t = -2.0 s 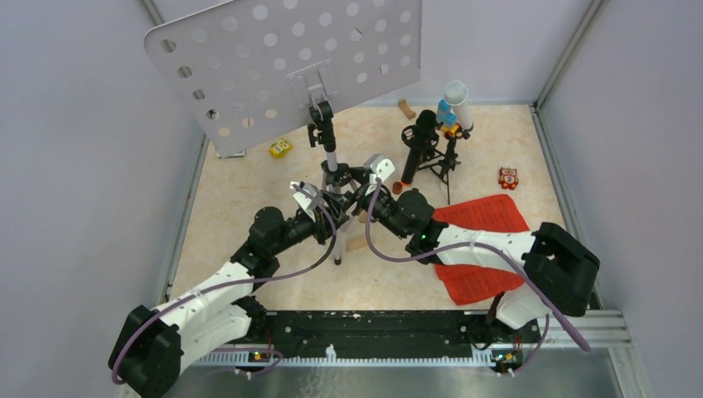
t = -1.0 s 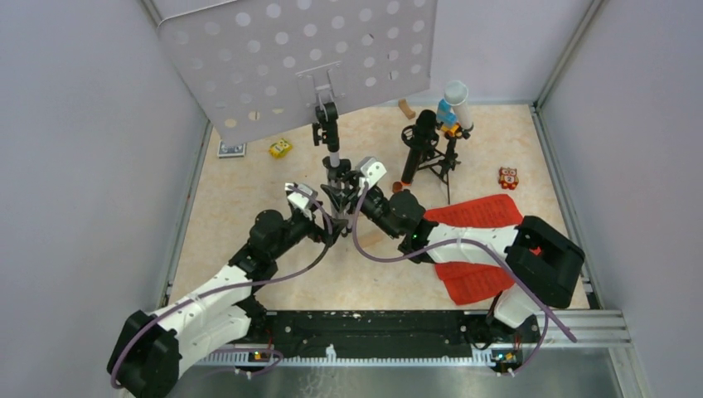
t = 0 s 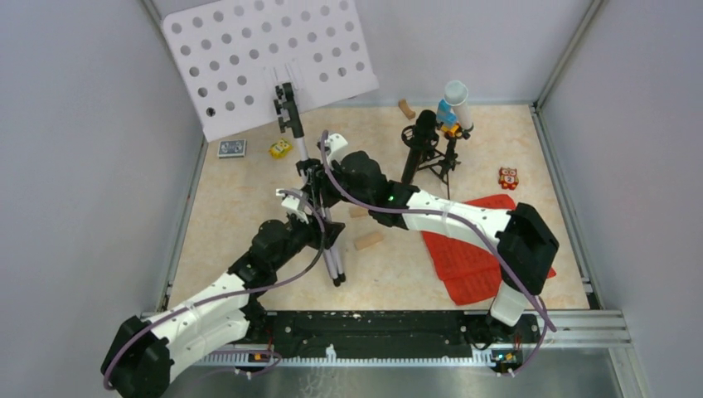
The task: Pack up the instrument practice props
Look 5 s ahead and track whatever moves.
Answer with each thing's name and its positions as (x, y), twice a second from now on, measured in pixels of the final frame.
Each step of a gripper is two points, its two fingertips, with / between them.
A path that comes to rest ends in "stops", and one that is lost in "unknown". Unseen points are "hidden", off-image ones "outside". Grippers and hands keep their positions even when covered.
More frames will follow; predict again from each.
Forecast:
perforated lilac music stand: (280, 97) (296, 126) (312, 163) (301, 156) stops
robot's left gripper: (330, 219)/(344, 224) (328, 241)/(343, 243) (321, 251)/(334, 249) (300, 239)/(328, 233) (287, 219)/(318, 215) (268, 204)/(302, 204) (302, 188)/(334, 196) (365, 165)/(391, 183) (402, 154)/(424, 175) (416, 139)/(436, 156) (413, 144)/(423, 152)
robot's right gripper: (297, 194)/(309, 187) (300, 207)/(312, 201) (305, 215)/(318, 213) (306, 202)/(318, 200) (322, 186)/(345, 177) (386, 200)/(414, 188) (435, 202)/(468, 199) (462, 192)/(487, 201) (457, 196)/(481, 201) (456, 203)/(481, 206) (457, 205)/(481, 209)

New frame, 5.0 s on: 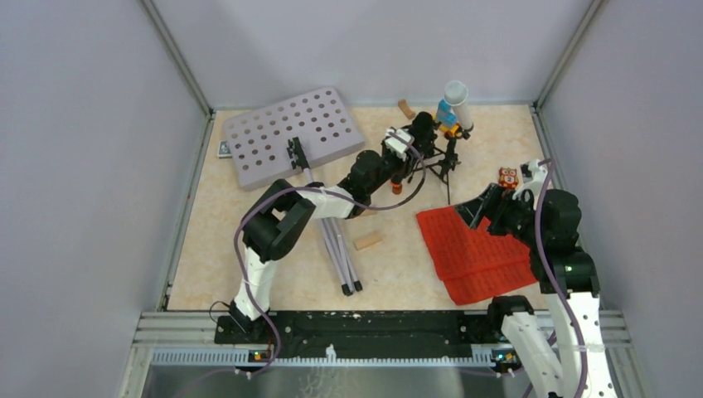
black microphone with orange end: (412, 151) (381, 181) (356, 204) (349, 209) (348, 209) (348, 209) (348, 209) (348, 204) (355, 188) (363, 164) (353, 167)
black tripod with ring shock mount: (424, 153) (396, 178) (375, 199) (369, 203) stops
white microphone: (459, 104) (466, 121) (453, 141) (449, 146) stops
black tripod with microphone clip: (449, 159) (447, 175) (432, 190) stops
robot's left gripper: (412, 145)/(422, 152) (384, 177)/(393, 186) (358, 206)/(366, 216) (351, 204)/(367, 219) (343, 199)/(367, 219) (336, 198)/(360, 219) (321, 205)/(346, 225) (316, 210)/(341, 232) (317, 210)/(341, 233) (322, 171)/(348, 203) (343, 153)/(363, 178)
robot's right gripper: (457, 205)/(481, 209) (451, 208)/(473, 208) (437, 219)/(456, 212) (434, 212)/(452, 203) (411, 220)/(427, 205) (369, 204)/(394, 193) (350, 189)/(375, 186) (347, 186)/(363, 184) (350, 174)/(367, 170) (361, 143)/(380, 139) (351, 150)/(366, 142)

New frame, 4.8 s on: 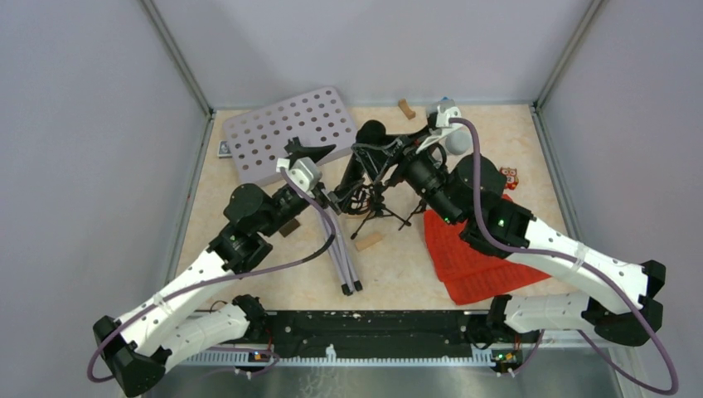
black microphone with orange end: (358, 162) (341, 179) (295, 213) (293, 228) (302, 223) (306, 221) stops
robot's left gripper: (337, 147)/(364, 178) (342, 175)/(352, 187) (287, 212)/(297, 210) (292, 233)/(302, 226) (298, 225)/(308, 219) (301, 221)/(312, 216) (296, 219)/(313, 210) (276, 197)/(302, 186) (276, 182)/(306, 182) (320, 157)/(347, 173) (381, 164)/(406, 182)
robot's right gripper: (356, 144)/(373, 136) (343, 161)/(358, 152) (368, 176)/(384, 168) (385, 186)/(401, 180) (392, 191)/(407, 185) (395, 195)/(411, 189) (408, 206)/(425, 196) (428, 204)/(454, 197) (427, 175)/(452, 169) (429, 150)/(450, 145) (430, 140)/(441, 137)

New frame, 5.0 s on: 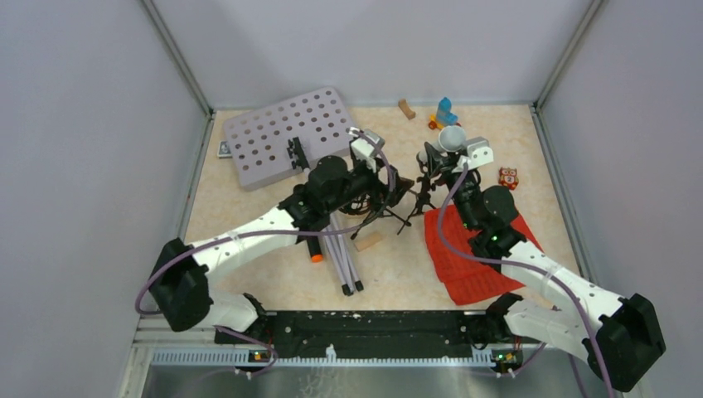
white microphone: (444, 144) (444, 146) (445, 147) (465, 139) (485, 130) (498, 135) (515, 133) (478, 139) (429, 151) (407, 147) (311, 150)
black tripod with microphone clip: (423, 196) (423, 197) (423, 198) (426, 190) (429, 182) stops
robot's left gripper: (388, 163)/(413, 181) (408, 171)/(434, 181) (422, 169)/(437, 174) (433, 161)/(438, 161) (433, 158)/(439, 158) (432, 155)/(444, 156) (424, 148)/(446, 154) (413, 154)/(427, 177) (409, 161)/(417, 197) (410, 176)/(414, 189) (333, 162)/(343, 168)
robot's right gripper: (429, 140)/(441, 137) (430, 143)/(442, 139) (428, 146)/(440, 141) (436, 143)/(448, 138) (457, 122)/(471, 116) (469, 130)/(483, 123) (489, 129)/(502, 125) (472, 136)/(485, 133) (406, 167)/(413, 161) (395, 167)/(401, 159) (422, 183)/(437, 165)

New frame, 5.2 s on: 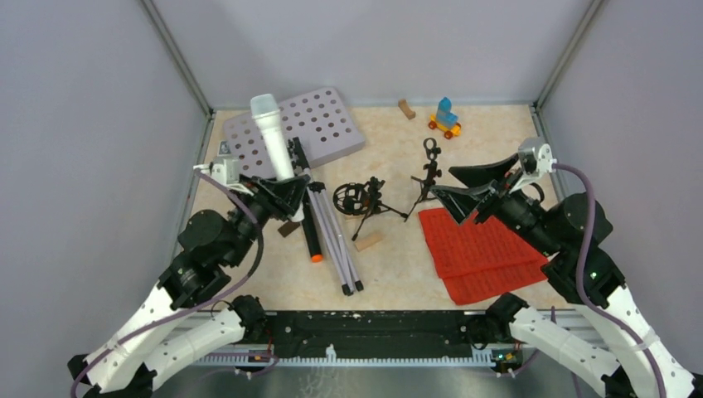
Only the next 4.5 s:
white microphone: (277, 152) (285, 207) (290, 225) (293, 222) (293, 218) (290, 210) (291, 215) (298, 223) stops
robot's left gripper: (300, 175)/(310, 175) (292, 243)/(302, 237) (287, 245)/(297, 239) (296, 236)/(307, 231) (295, 231)/(305, 227) (286, 221)/(295, 215) (294, 228)/(303, 223) (295, 236)/(312, 225) (281, 239)/(307, 225) (260, 198)/(291, 189)
robot's right gripper: (431, 184)/(447, 168) (429, 206)/(442, 197) (428, 211)/(442, 203) (429, 216)/(443, 209) (431, 219)/(444, 211) (431, 220)/(445, 213) (430, 222)/(444, 215) (429, 224)/(443, 217) (430, 225)/(445, 220) (439, 212)/(459, 213)

